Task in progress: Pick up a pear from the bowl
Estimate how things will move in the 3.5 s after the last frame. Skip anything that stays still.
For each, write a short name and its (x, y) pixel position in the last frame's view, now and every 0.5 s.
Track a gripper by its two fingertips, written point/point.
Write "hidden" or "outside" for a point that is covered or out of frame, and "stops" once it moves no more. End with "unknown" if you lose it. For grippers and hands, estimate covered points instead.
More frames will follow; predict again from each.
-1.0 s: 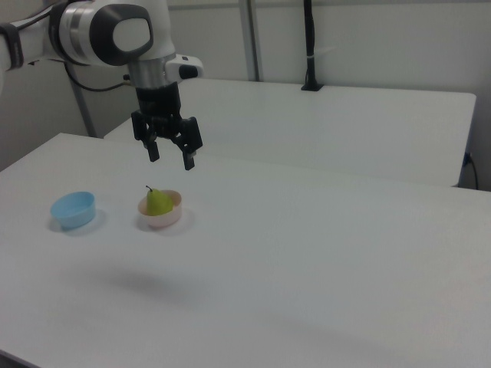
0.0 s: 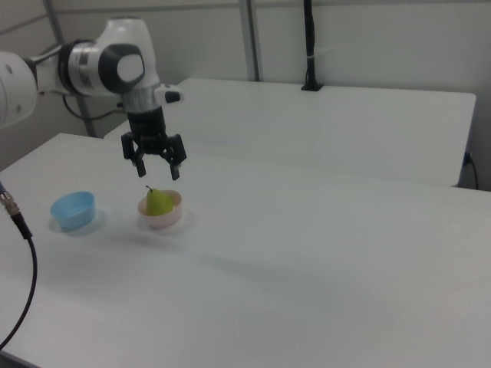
green pear: (160, 204) (160, 204) (159, 204) (159, 204) (170, 183) (184, 178) (206, 207) (226, 234)
gripper: (176, 179)/(145, 177) (173, 194)/(144, 192) (171, 203)/(146, 202) (168, 207)/(149, 207) (168, 182)/(150, 182) (204, 187)/(184, 184) (230, 221)/(210, 218) (237, 228)/(210, 225)

